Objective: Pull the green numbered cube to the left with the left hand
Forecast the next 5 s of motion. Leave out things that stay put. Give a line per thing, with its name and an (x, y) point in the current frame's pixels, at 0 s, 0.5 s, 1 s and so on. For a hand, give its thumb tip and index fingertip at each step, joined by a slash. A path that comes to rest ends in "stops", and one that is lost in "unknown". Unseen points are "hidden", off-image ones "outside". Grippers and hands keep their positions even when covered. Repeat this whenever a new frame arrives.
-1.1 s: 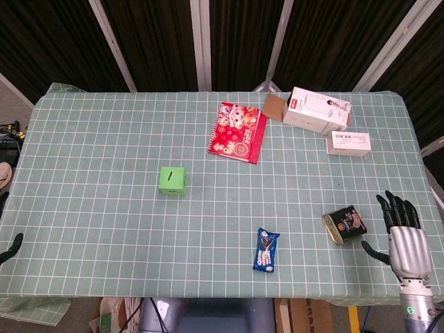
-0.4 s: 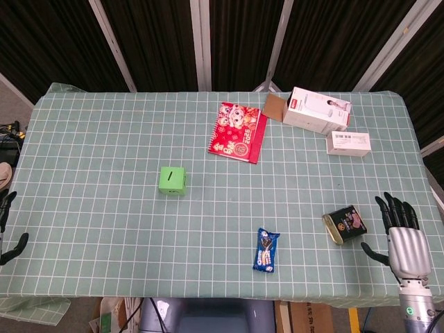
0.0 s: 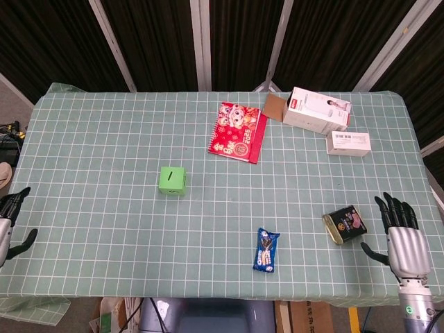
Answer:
green numbered cube: (173, 181) (173, 181) (173, 181) (173, 181) (173, 181) (173, 181) (172, 181) (170, 181) (166, 179) (161, 178) (155, 178)
left robot hand: (35, 230)/(29, 188) (62, 199)/(80, 173) (112, 179)/(132, 157) (162, 181)/(177, 164) (174, 185)/(189, 167) (176, 189)/(190, 173) (174, 190)/(187, 174) (170, 190)/(182, 175) (164, 186)/(176, 170) (155, 182)/(166, 165) (144, 180)/(153, 163)
right robot hand: (361, 243)/(375, 197) (356, 246)/(367, 200) (354, 246)/(364, 200) (358, 244)/(368, 199) (359, 243)/(369, 198) (359, 243)/(370, 198) (359, 243)/(369, 198) stops

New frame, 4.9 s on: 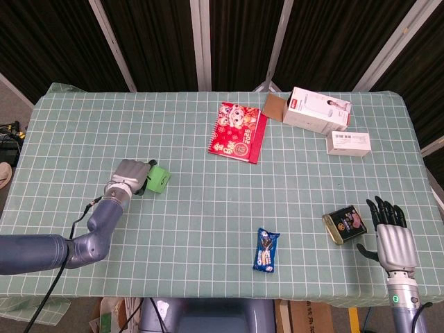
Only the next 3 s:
green numbered cube: (156, 178) (149, 176) (141, 177) (139, 180) (132, 182) stops
left robot hand: (146, 180)/(155, 163) (137, 180)/(146, 162) (121, 184)/(131, 167) (119, 189)/(128, 171) (109, 196)/(117, 178) (106, 193)/(115, 175) (82, 192)/(87, 162)

